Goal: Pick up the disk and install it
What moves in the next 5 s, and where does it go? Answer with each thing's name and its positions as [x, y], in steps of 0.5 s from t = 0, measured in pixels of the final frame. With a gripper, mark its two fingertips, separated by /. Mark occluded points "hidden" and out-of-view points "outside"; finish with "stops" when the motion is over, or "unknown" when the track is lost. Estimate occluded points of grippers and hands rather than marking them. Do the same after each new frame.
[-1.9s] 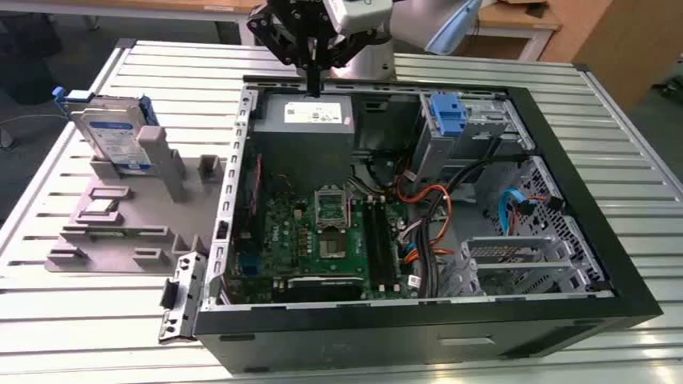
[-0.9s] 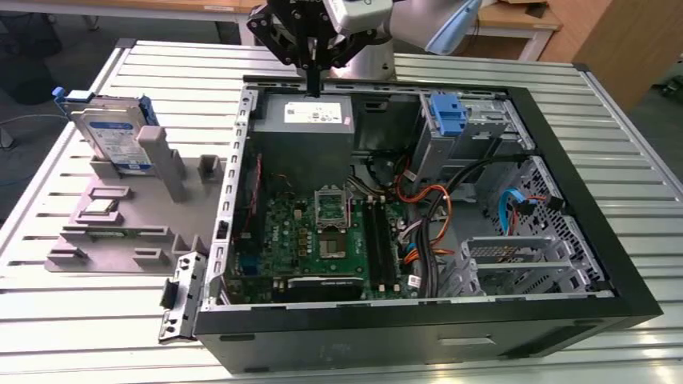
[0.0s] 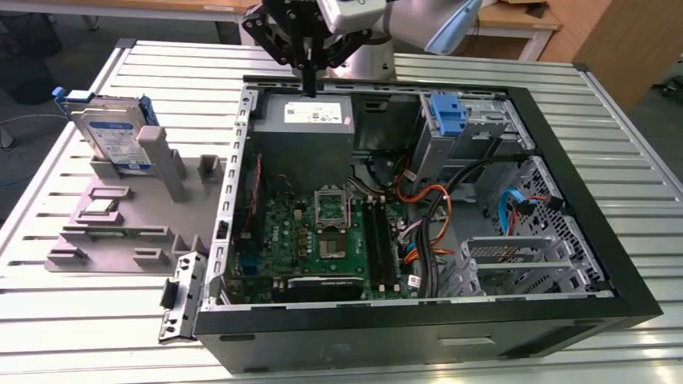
black robot gripper: [306, 96]/[313, 96] [305, 96]/[311, 96] [304, 96]/[310, 96] [303, 96]/[309, 96] [301, 96]/[307, 96] [301, 96]/[307, 96] [299, 96]/[306, 96] [296, 96]/[303, 96] [289, 96]/[296, 96] [283, 96]/[290, 96] [279, 96]/[285, 96]

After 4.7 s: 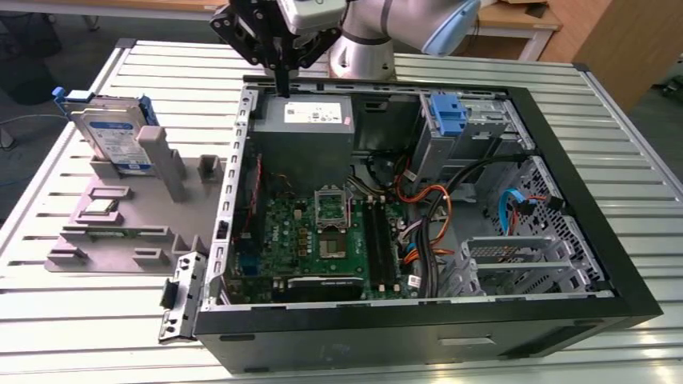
black robot gripper: [281, 96]/[287, 96] [278, 96]/[284, 96] [276, 96]/[282, 96] [274, 96]/[280, 96] [272, 96]/[279, 96] [271, 96]/[277, 96] [269, 96]/[275, 96] [269, 96]/[275, 96] [266, 96]/[273, 96] [260, 96]/[266, 96] [251, 96]/[258, 96]

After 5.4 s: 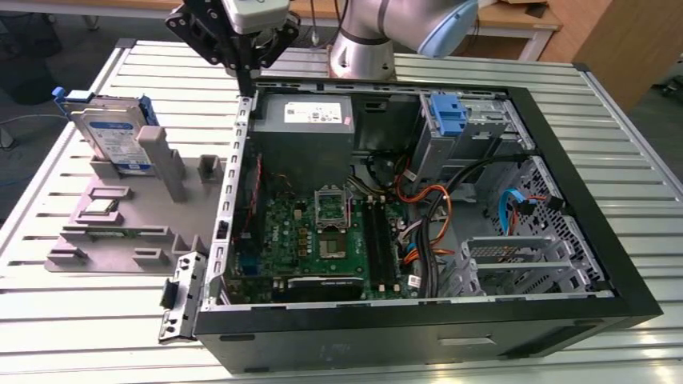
black robot gripper: [244, 96]/[251, 96] [234, 96]/[240, 96] [225, 96]/[232, 96] [215, 96]/[221, 96] [207, 96]/[213, 96] [199, 96]/[206, 96] [192, 96]/[198, 96] [186, 96]/[192, 96] [172, 96]/[178, 96] [167, 96]/[173, 96] [164, 96]/[170, 96]

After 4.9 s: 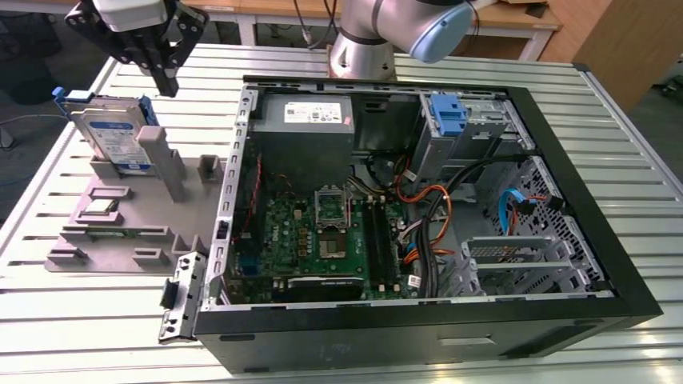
black robot gripper: [165, 96]/[172, 96] [156, 95]/[162, 95] [146, 94]/[153, 94] [141, 91]/[147, 92] [132, 88]/[139, 89] [122, 85]/[128, 86] [112, 85]/[119, 86] [106, 86]/[113, 87] stops

